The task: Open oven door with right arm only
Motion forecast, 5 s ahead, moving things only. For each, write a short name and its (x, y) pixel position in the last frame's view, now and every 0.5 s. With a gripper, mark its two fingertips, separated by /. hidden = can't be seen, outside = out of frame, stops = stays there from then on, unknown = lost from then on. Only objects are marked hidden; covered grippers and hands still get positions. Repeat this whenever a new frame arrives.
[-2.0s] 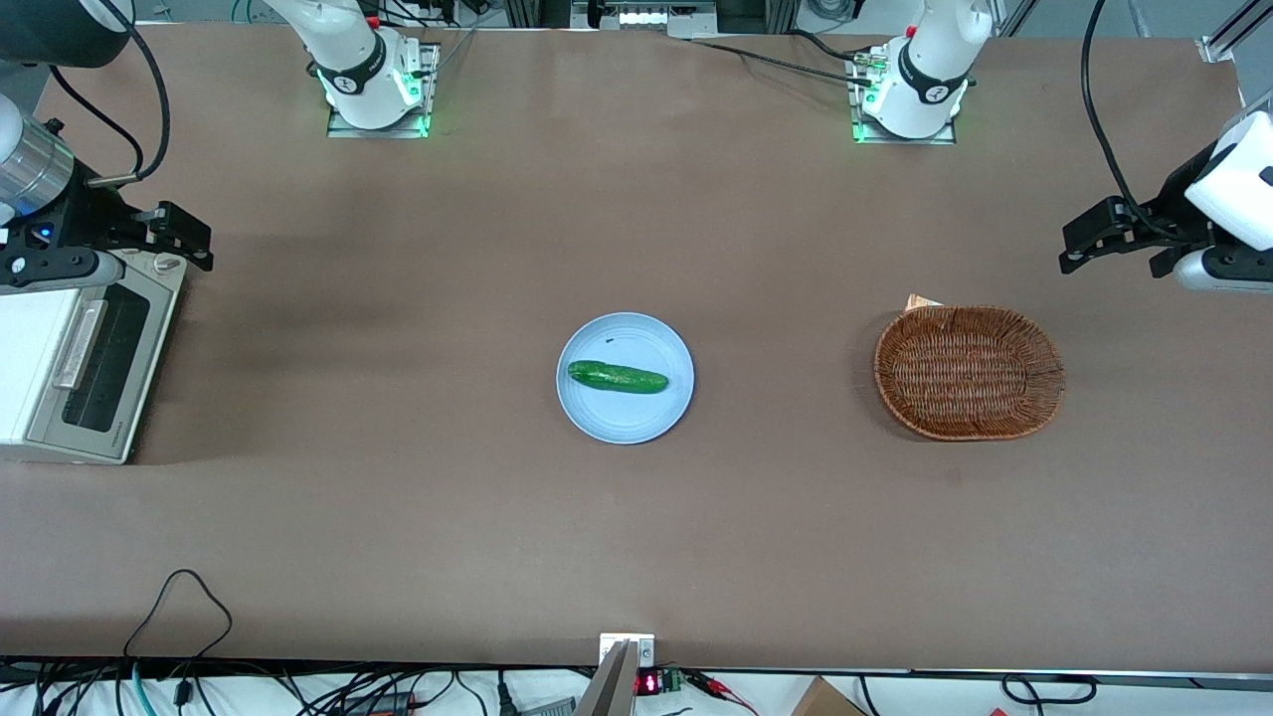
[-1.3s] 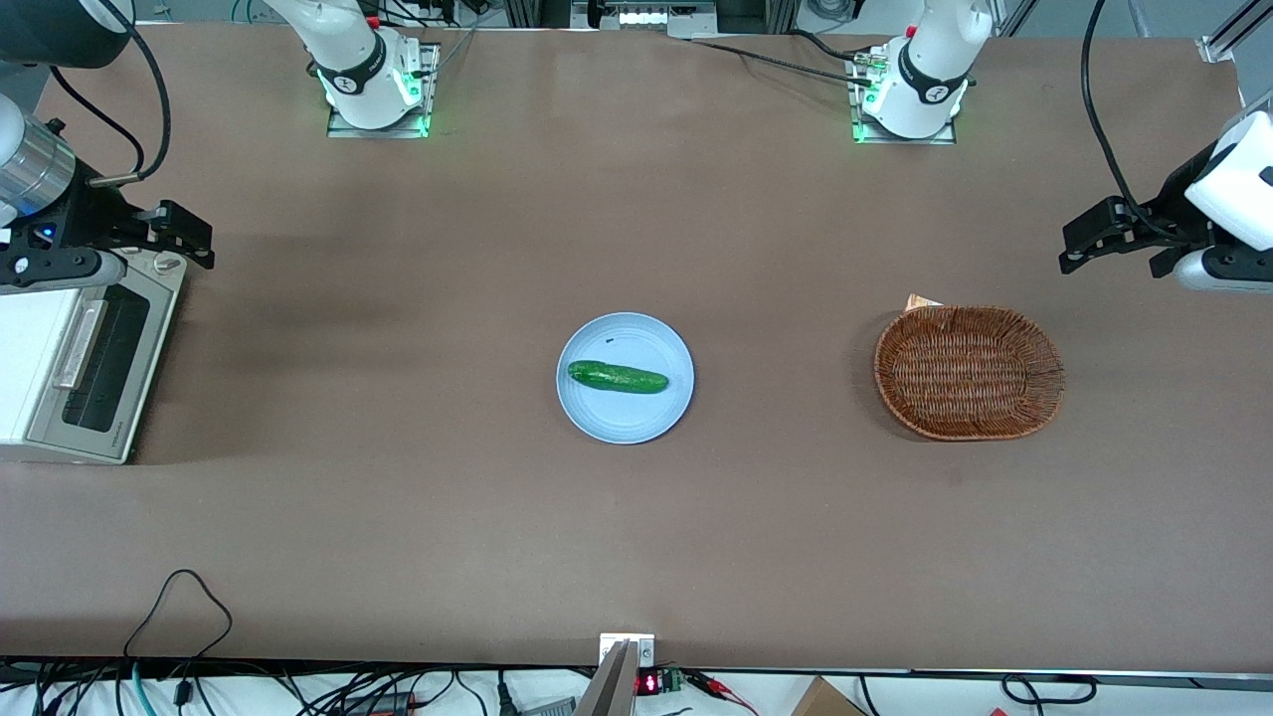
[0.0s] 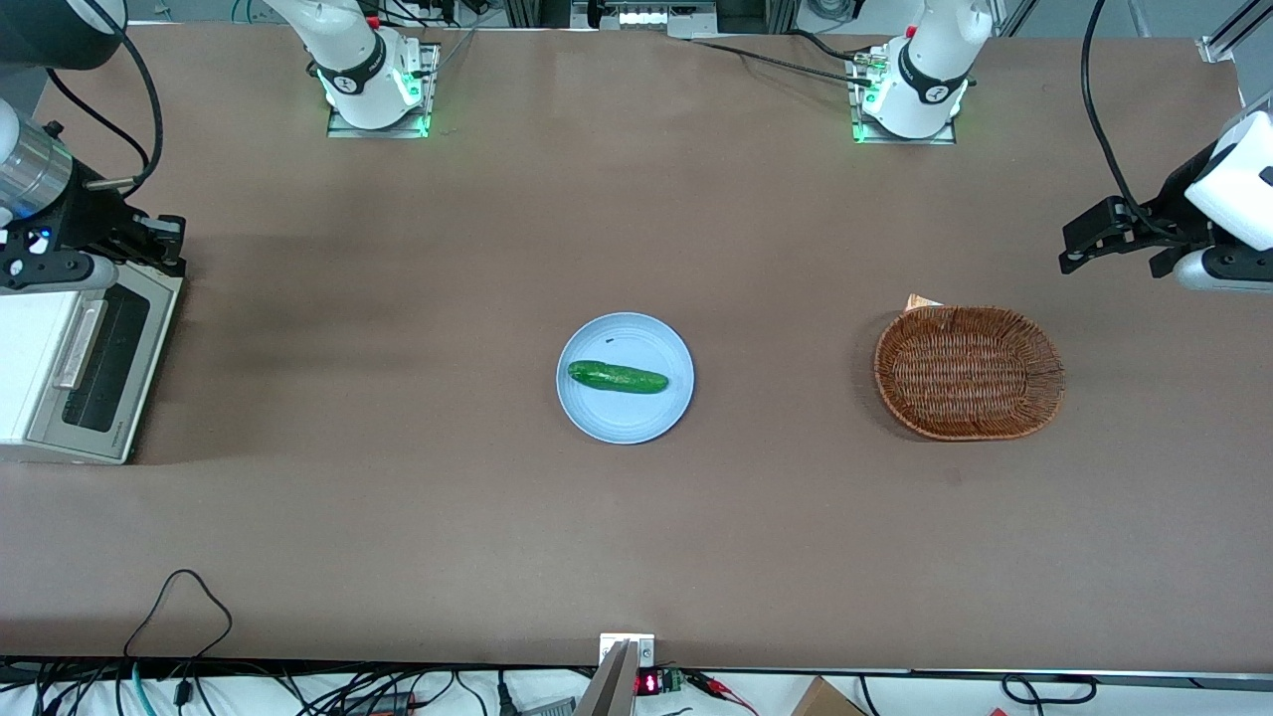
oven door with glass window: (103, 362) (103, 362) (103, 362) (103, 362) (103, 362) (103, 362) (103, 362) (110, 362) (126, 362) (150, 364) (173, 368)
left gripper: (183, 227)/(183, 273) (167, 250)/(159, 286) (115, 289)/(103, 317) (105, 313)/(92, 336) (105, 333)/(86, 346) (107, 337)/(86, 346) (109, 340)/(87, 346) (124, 342)/(104, 348) (163, 346)/(143, 352) (204, 354)/(184, 360) (241, 364)/(221, 370)

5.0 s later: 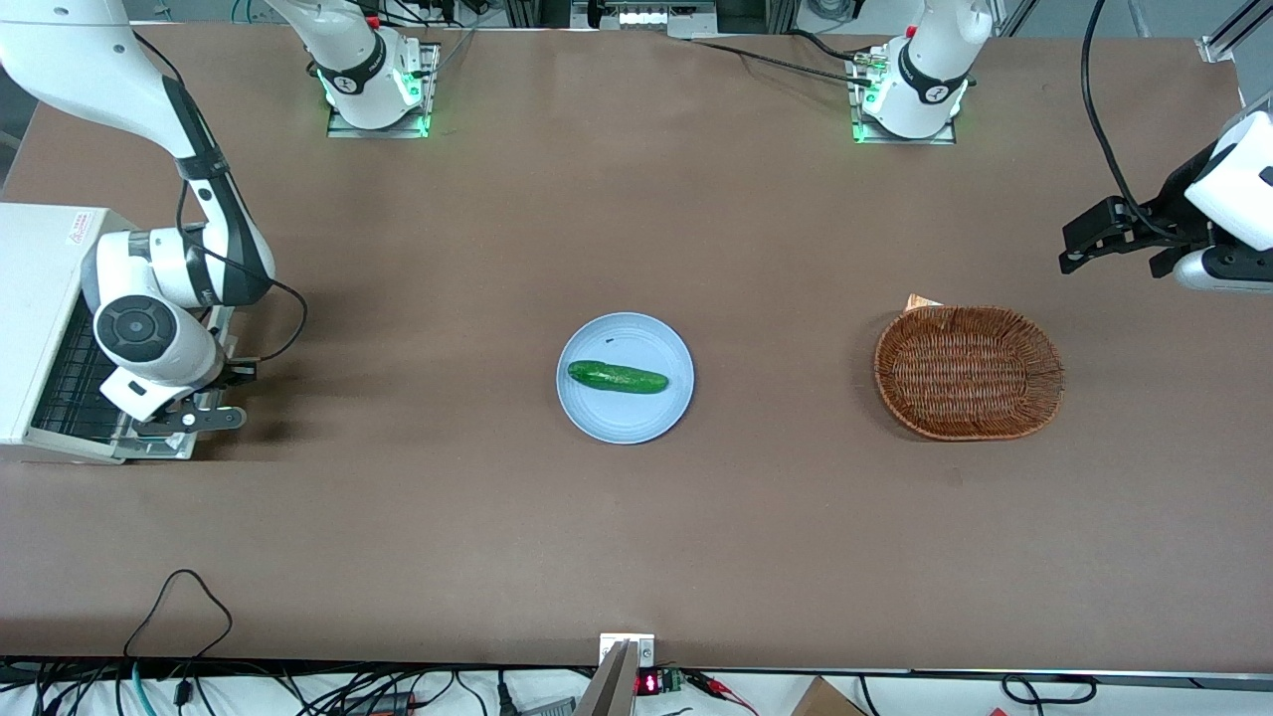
left gripper: (241, 364)/(221, 370) (250, 368)/(230, 374) (259, 372)/(239, 378) (268, 376)/(248, 382) (292, 381)/(268, 393) (293, 360)/(273, 381) (277, 326)/(266, 352) (262, 297)/(256, 324) (247, 268)/(246, 297) (239, 253)/(241, 282) (239, 253)/(241, 282)

